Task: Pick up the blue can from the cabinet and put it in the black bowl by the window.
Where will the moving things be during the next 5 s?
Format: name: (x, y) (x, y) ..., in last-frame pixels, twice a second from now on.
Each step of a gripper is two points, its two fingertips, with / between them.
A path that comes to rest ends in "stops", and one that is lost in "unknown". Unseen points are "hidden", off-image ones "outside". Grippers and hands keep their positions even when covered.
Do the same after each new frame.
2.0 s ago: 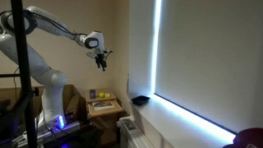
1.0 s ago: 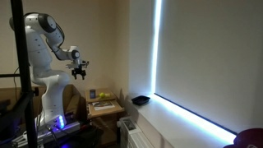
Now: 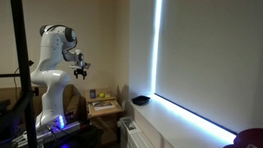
gripper: (84, 79)/(77, 79) (86, 80)/(80, 79) (91, 87)/(86, 85) (92, 88)/(87, 86) (92, 84)/(88, 83) (95, 86)/(90, 85) (95, 88)/(91, 87) (95, 89)/(91, 87) (94, 90)/(90, 88) (94, 92)/(90, 90) (96, 92)/(93, 90)

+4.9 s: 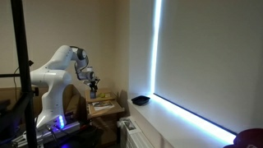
blue can: (93, 94) (93, 94) (93, 94) (93, 94) (94, 94) (97, 88) (102, 80) (106, 80) (115, 82) (125, 83) (127, 85)
gripper: (96, 92)/(92, 90) (94, 93)/(91, 91) (94, 93)/(91, 91) (95, 93)/(91, 92) (95, 93)/(92, 92) (98, 87)/(95, 86) (105, 78)/(103, 77) (105, 79)/(103, 78) (115, 82)/(115, 81) (125, 83)/(126, 82) (126, 83)/(128, 82)

